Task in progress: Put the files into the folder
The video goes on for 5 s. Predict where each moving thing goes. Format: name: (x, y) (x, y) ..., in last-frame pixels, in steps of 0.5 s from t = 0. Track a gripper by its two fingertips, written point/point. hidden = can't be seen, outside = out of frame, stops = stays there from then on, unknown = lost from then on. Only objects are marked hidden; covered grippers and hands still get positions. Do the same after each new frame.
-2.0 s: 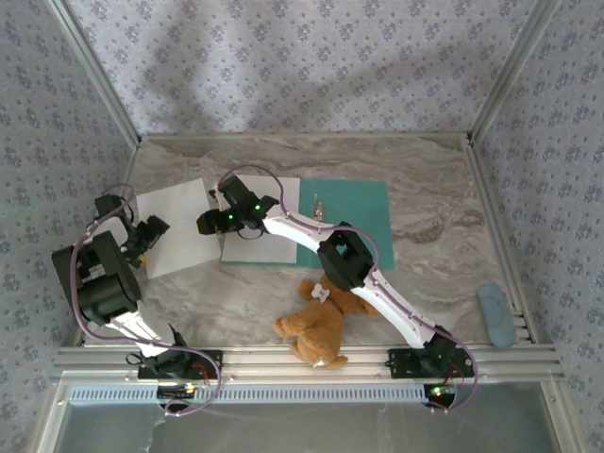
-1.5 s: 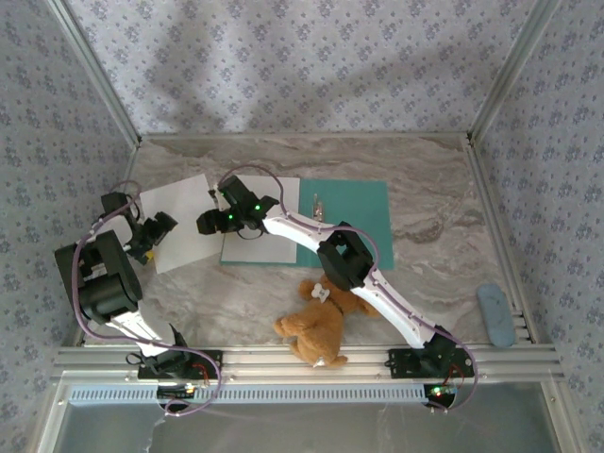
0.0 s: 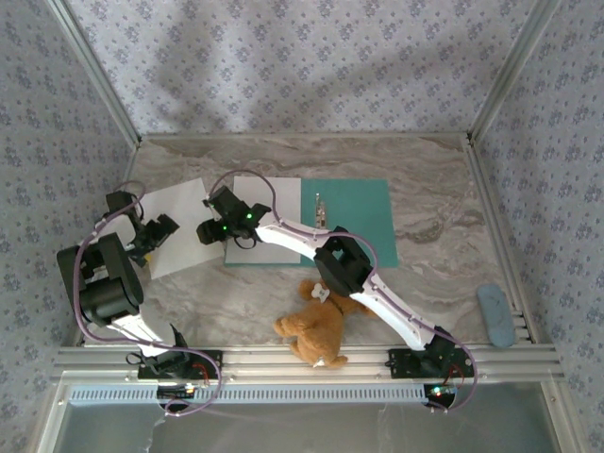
white sheet of paper: (179, 227) (179, 227) (179, 227) (182, 224) (185, 222) (187, 220) (190, 218) stops
robot's left gripper: (152, 256)/(173, 232) (150, 254)/(173, 231) (147, 258)/(171, 236) (153, 255)/(175, 233) (159, 250)/(180, 228) (160, 249)/(180, 227) (165, 248)/(184, 226) (169, 247)/(187, 225) (176, 246)/(189, 226) (182, 243)/(191, 228) (183, 240)/(189, 229)

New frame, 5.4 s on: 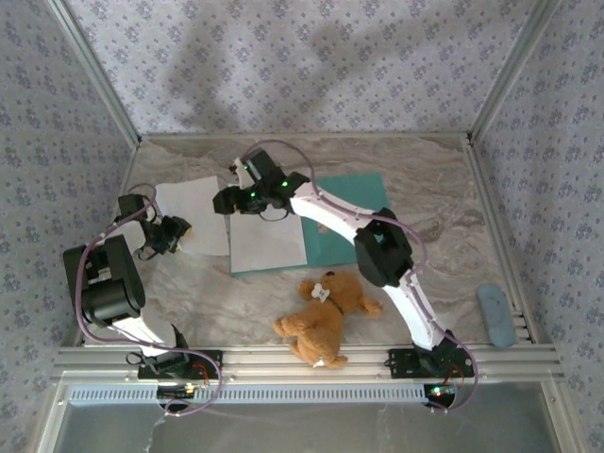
white sheet of paper: (193, 216) (193, 214) (196, 206) (201, 195) (213, 180) (253, 151) (315, 146) (314, 163) (317, 167) (318, 168) (322, 168)
robot's left gripper: (184, 239)/(189, 230) (186, 237)/(191, 229) (185, 226)/(188, 218) (191, 216)/(194, 209) (216, 193)/(219, 187) (257, 167)/(260, 162) (300, 161)/(303, 156) (295, 182)/(298, 177) stops
robot's right gripper: (216, 208)/(232, 209) (255, 192)/(269, 199) (268, 187)/(277, 198) (282, 182)/(287, 197) (298, 177)/(298, 195) (316, 175)/(312, 195) (327, 165)/(318, 185) (335, 161)/(327, 175) (332, 167)/(327, 177) (330, 172)/(328, 178) (329, 175)/(328, 176)

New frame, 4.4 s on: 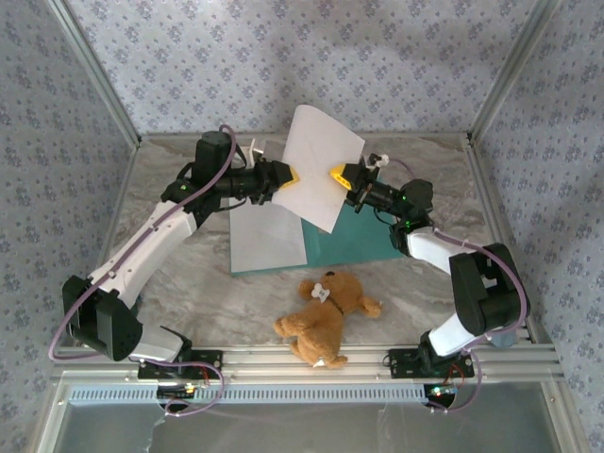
white sheet of paper: (318, 168) (319, 168) (335, 168) (385, 175) (391, 175) (384, 174) (371, 170) (347, 165) (339, 174) (341, 194) (343, 213)
robot's left gripper: (295, 183)/(298, 178) (295, 184)/(298, 178) (284, 188)/(297, 172) (276, 194)/(293, 180) (278, 226)/(297, 215) (277, 241)/(295, 231) (266, 253)/(283, 244) (257, 250)/(274, 240) stops
robot's right gripper: (330, 171)/(328, 178) (329, 175)/(329, 176) (342, 176)/(342, 176) (387, 179)/(387, 180) (400, 184)/(401, 184) (387, 183)/(387, 183) (377, 180)/(378, 180) (346, 170)/(346, 170) (353, 195)/(353, 196) (360, 212)/(360, 212) (363, 220)/(363, 220)

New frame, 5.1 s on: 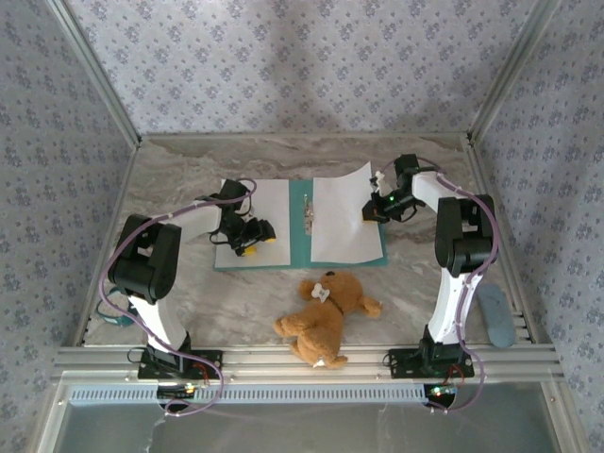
robot's right gripper: (362, 220)/(363, 220) (359, 220)/(360, 220) (360, 219)/(361, 219) (359, 218)/(360, 218) (360, 219)/(360, 219) (358, 218)/(358, 218) (355, 219)/(362, 221) (355, 220)/(366, 221) (357, 218)/(371, 219) (365, 212)/(384, 216) (363, 194)/(381, 200)

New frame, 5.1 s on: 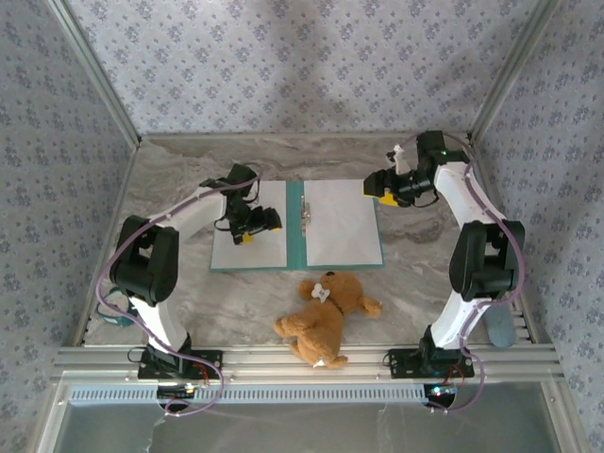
robot's left gripper: (253, 240)/(276, 230) (275, 202)/(296, 196) (291, 194)/(310, 190) (303, 192)/(320, 188) (304, 191)/(323, 187) (304, 194)/(323, 191) (305, 200)/(322, 197) (306, 201)/(322, 197) (306, 203)/(322, 199) (304, 191)/(321, 189) (262, 207)/(280, 203)
robot's right gripper: (362, 193)/(379, 200) (359, 198)/(371, 208) (356, 205)/(367, 216) (355, 204)/(366, 215) (355, 205)/(365, 216) (355, 206)/(365, 217) (354, 207)/(364, 217) (354, 207)/(364, 218) (354, 207)/(364, 218) (353, 208)/(362, 219) (348, 201)/(360, 213)

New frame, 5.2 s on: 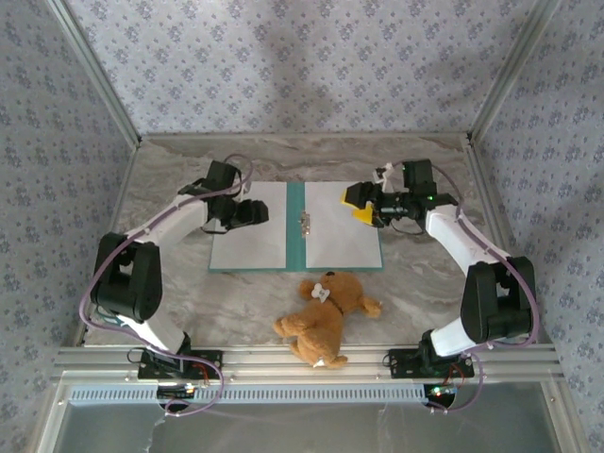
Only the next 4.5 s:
white sheet of paper: (342, 225) (342, 225) (352, 222) (362, 219) (371, 216) stops
open teal folder with metal clip: (296, 226) (296, 226) (307, 223) (318, 220) (326, 218) stops
robot's left gripper: (247, 222)/(265, 218) (226, 242)/(240, 238) (231, 241)/(243, 238) (249, 237)/(261, 234) (257, 236)/(268, 233) stops
robot's right gripper: (341, 200)/(352, 213) (310, 199)/(326, 210) (301, 210)/(321, 217) (312, 211)/(329, 215) (323, 208)/(336, 212) (325, 207)/(335, 210) (328, 209)/(335, 211) (330, 211)/(335, 212) stops

